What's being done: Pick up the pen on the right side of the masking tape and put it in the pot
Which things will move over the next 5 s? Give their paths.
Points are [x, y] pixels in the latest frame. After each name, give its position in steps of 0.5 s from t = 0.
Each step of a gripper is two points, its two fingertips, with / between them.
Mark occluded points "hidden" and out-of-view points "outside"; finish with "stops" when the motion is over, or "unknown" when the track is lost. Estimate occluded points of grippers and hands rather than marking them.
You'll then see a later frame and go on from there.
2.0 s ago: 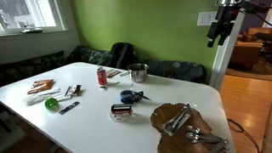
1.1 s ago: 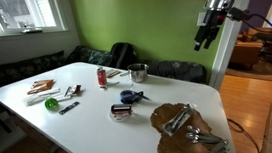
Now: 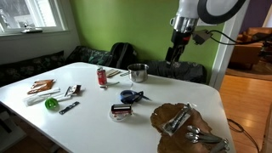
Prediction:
dark pen: [144, 97] [144, 97] [144, 97] [144, 97] [144, 97] [143, 97] [143, 96] [142, 96] [145, 95] [154, 86] [155, 75]
gripper: [176, 62]/[169, 68] [161, 77]/[155, 87] [156, 81]/[150, 90] [155, 91]/[148, 99] [157, 92]/[150, 99] [150, 91]/[144, 98] [145, 94]/[141, 100] [142, 95]/[141, 97] [146, 94]/[145, 95] [155, 85]/[154, 87] [157, 75]/[155, 76]

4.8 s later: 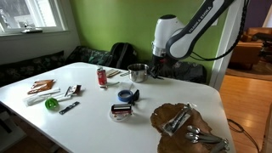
dark pen: [155, 76] [155, 73] [152, 63] [149, 63] [147, 63] [147, 63] [147, 64] [147, 65] [145, 66] [141, 68] [139, 69]
gripper: [156, 77]/[154, 78] [154, 73]/[153, 74] [154, 62]/[153, 63] [153, 62]/[152, 64] [149, 61]/[148, 62] [147, 61]/[146, 62] [147, 64]/[147, 65] [147, 64]/[147, 65] [145, 65]/[145, 66] [141, 66]/[141, 68] [139, 68]/[139, 69]

